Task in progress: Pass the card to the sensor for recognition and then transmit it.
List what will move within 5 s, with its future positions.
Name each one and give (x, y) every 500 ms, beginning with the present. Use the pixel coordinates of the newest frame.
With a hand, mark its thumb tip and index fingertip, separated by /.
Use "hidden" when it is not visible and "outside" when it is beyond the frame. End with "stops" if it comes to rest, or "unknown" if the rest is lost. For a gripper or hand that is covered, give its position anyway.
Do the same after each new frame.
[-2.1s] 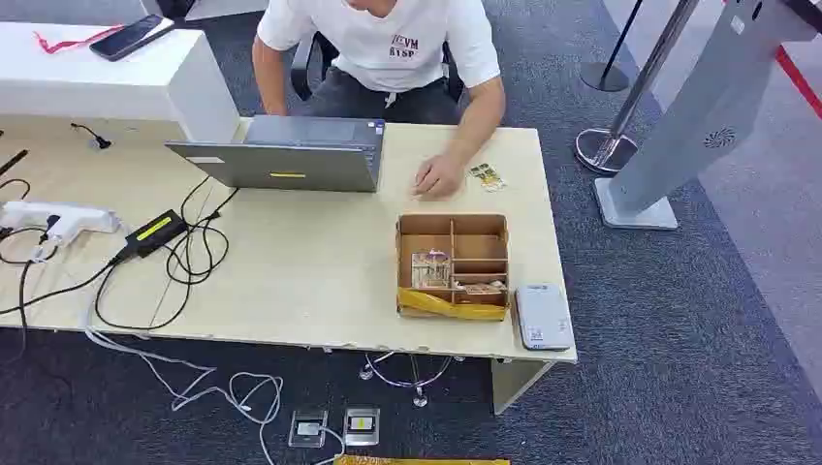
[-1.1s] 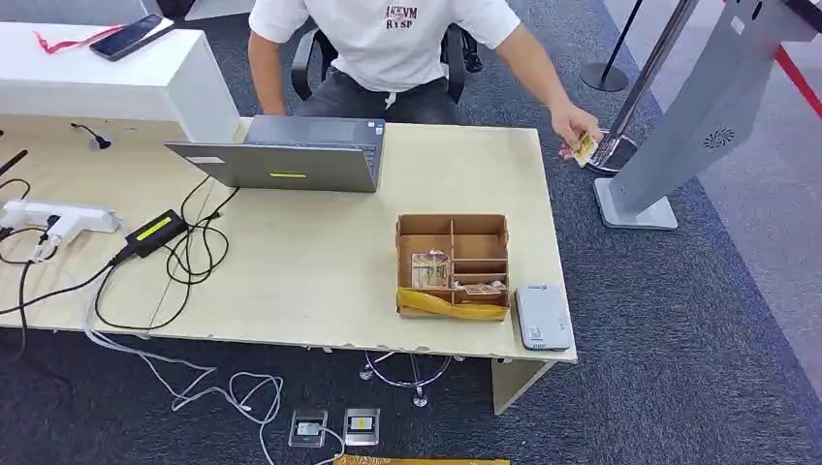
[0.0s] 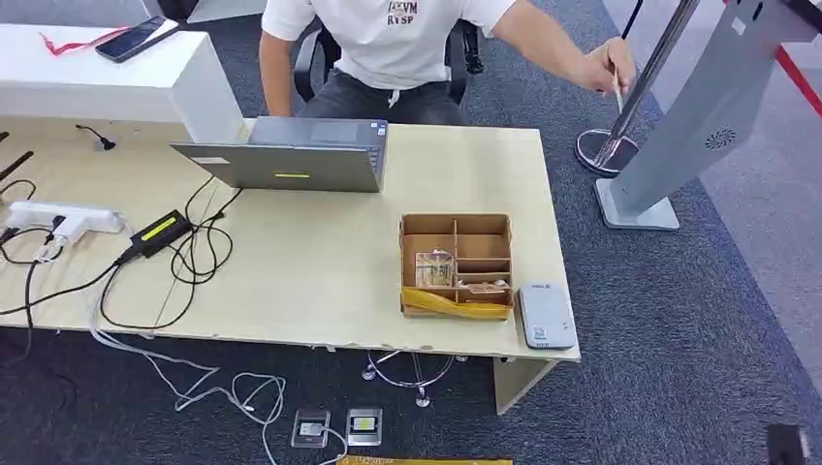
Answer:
yellow patterned card: (618, 89) (629, 77) (619, 62) (637, 16) (604, 53) (575, 81) (565, 73) (584, 87) (640, 123) (613, 216) (588, 247)
human hand on the left: (613, 87)/(624, 87) (619, 75)/(631, 65) (609, 56)/(618, 42) (617, 19)/(623, 8) (578, 52)/(581, 46) (547, 83)/(557, 81) (538, 96)/(549, 91) (504, 169)/(514, 179) (501, 187)/(506, 196) stops
right robot hand: outside outside outside outside (625, 73)/(664, 0) (573, 84)/(595, 16) (570, 75)/(576, 52) (583, 90)/(586, 68) (639, 126)/(648, 106) (610, 221)/(617, 198) (585, 253)/(590, 233)

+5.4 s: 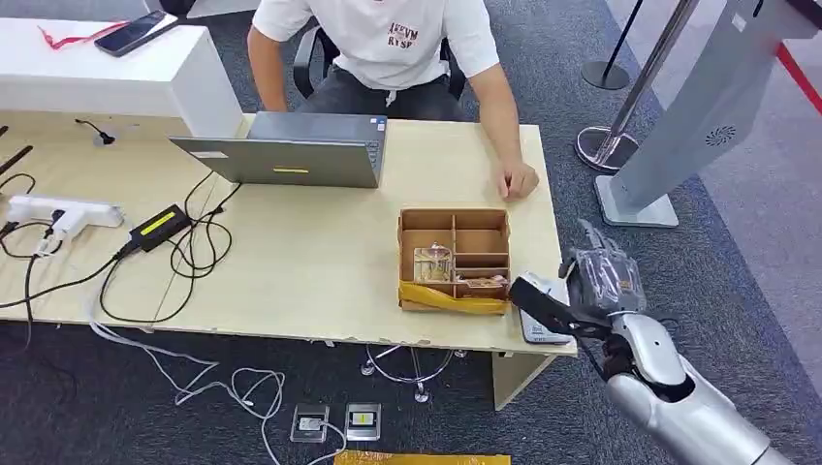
yellow patterned card: (569, 272) (556, 283) (556, 289) (547, 294) (550, 291) (567, 271) (590, 225) (601, 158) (557, 135) (504, 152) (487, 161)
human hand on the left: (500, 189)/(506, 198) (500, 190)/(506, 199) (500, 190)/(506, 199) (500, 190)/(506, 199) (501, 191)/(507, 200) (506, 190)/(514, 198) (516, 169)/(519, 179) (547, 135)/(545, 150) (555, 135)/(558, 152) (520, 153)/(532, 164) (520, 167)/(532, 177)
right robot hand: (565, 279)/(568, 261) (552, 288)/(556, 270) (552, 294)/(554, 276) (545, 300)/(546, 282) (548, 296)/(550, 278) (567, 275)/(571, 255) (590, 227)/(597, 205) (601, 161)/(608, 138) (569, 137)/(575, 113) (547, 151)/(553, 116) (556, 156)/(560, 108)

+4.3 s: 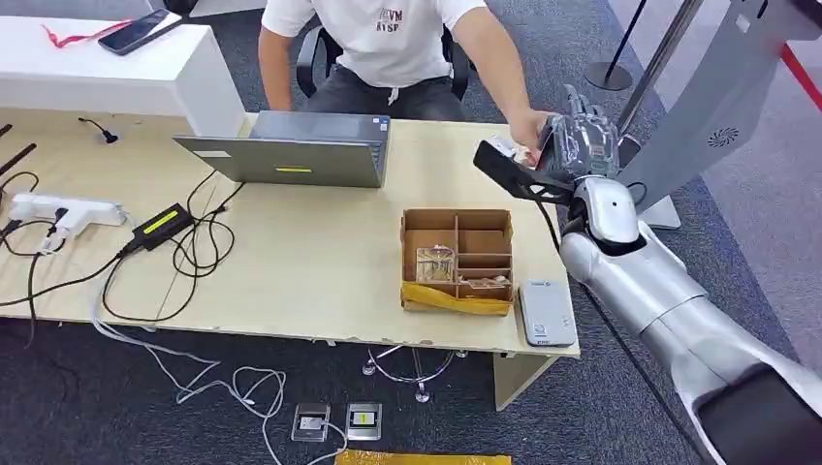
yellow patterned card: (511, 149) (494, 158) (476, 167) stops
human hand on the left: (520, 148)/(532, 159) (520, 162)/(532, 172) (520, 176)/(532, 185) (518, 188)/(529, 197) stops
right robot hand: (543, 149)/(550, 119) (552, 154)/(557, 111) (561, 160)/(565, 103) (522, 223)/(515, 150) (486, 301)/(465, 217) (476, 325)/(461, 243) (479, 323)/(479, 247) (481, 320)/(492, 249) (480, 313)/(489, 248) (479, 307)/(485, 247) (488, 290)/(489, 262)

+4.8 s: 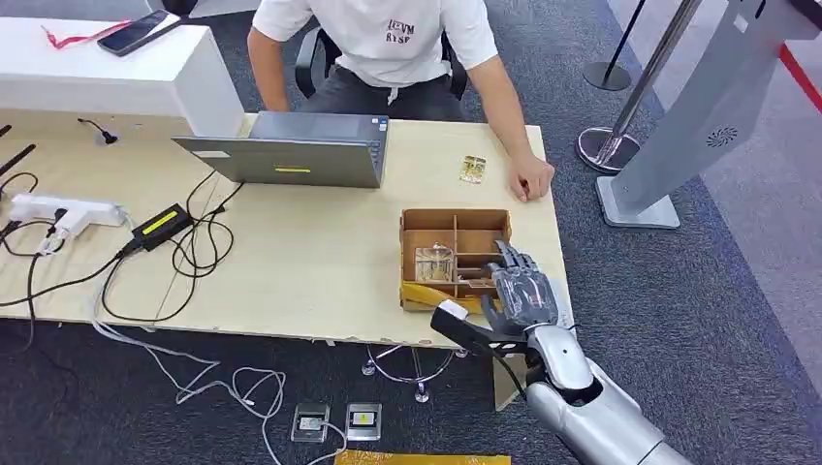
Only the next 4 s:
brown patterned card: (483, 283) (487, 269) (491, 256) (509, 189) (505, 133) (487, 128) (471, 152) (454, 176) (438, 199)
human hand on the left: (520, 195)/(528, 200) (520, 186)/(528, 192) (519, 177)/(529, 183) (502, 122)/(492, 134) (504, 130)/(482, 140) (480, 135)/(470, 143) (469, 151)/(465, 163) (457, 167)/(460, 183) (446, 182)/(455, 203)
right robot hand: (485, 298)/(487, 267) (493, 278)/(493, 253) (500, 258)/(500, 239) (521, 189)/(518, 171) (517, 129)/(514, 109) (495, 130)/(493, 99) (589, 165)/(603, 139) (684, 200)/(712, 179) (778, 235)/(820, 218)

